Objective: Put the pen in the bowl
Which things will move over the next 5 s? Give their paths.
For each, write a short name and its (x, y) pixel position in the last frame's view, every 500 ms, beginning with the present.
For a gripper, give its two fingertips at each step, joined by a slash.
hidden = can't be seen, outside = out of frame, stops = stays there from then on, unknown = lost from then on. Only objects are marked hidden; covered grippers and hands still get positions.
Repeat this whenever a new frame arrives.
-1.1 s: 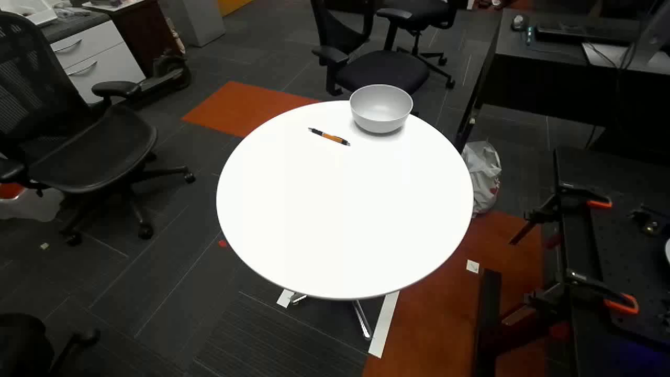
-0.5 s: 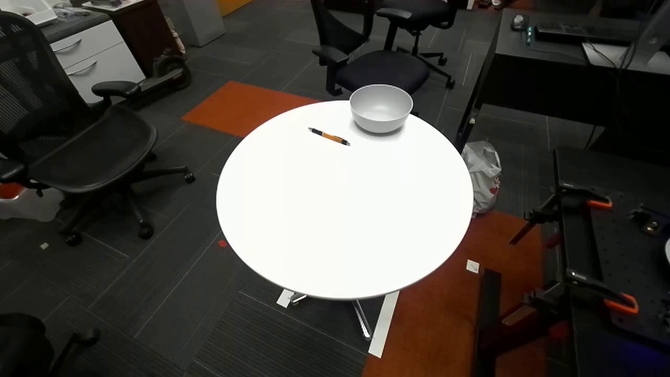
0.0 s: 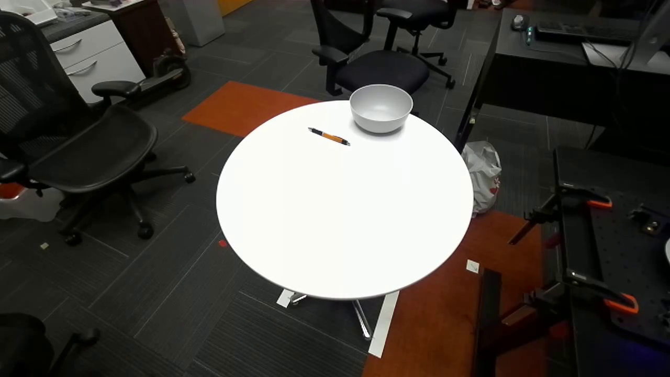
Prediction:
gripper: outside outside/(486, 19) outside/(425, 23) (412, 19)/(390, 44) (396, 39)/(374, 63) (395, 39)/(374, 63) (386, 48)/(365, 72) (368, 64)/(347, 87) (352, 75)/(333, 97) (343, 87)/(327, 108) (336, 99)/(320, 119)

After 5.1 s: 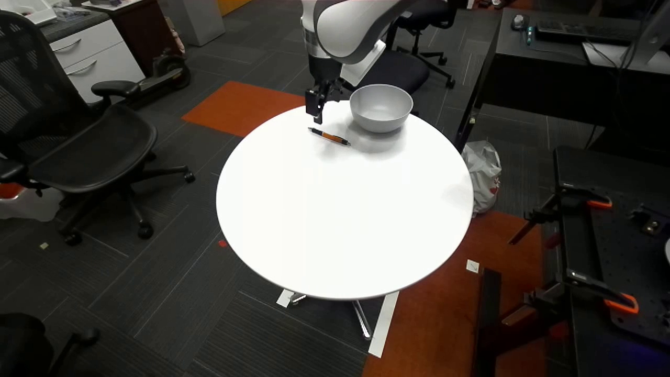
orange and black pen: (329, 136) (329, 136) (329, 136) (329, 136) (329, 136) (329, 132) (325, 114) (346, 99) (372, 85) (375, 95) (379, 106)
gripper: (335, 101)/(319, 121) (334, 106)/(319, 126) (331, 114)/(317, 134) (331, 120)/(317, 140) (326, 128)/(319, 138) (320, 131)/(318, 133) (313, 112)/(311, 115) (329, 91)/(327, 93) (362, 80)/(359, 83) (373, 78)/(369, 80) (379, 84)/(368, 87)

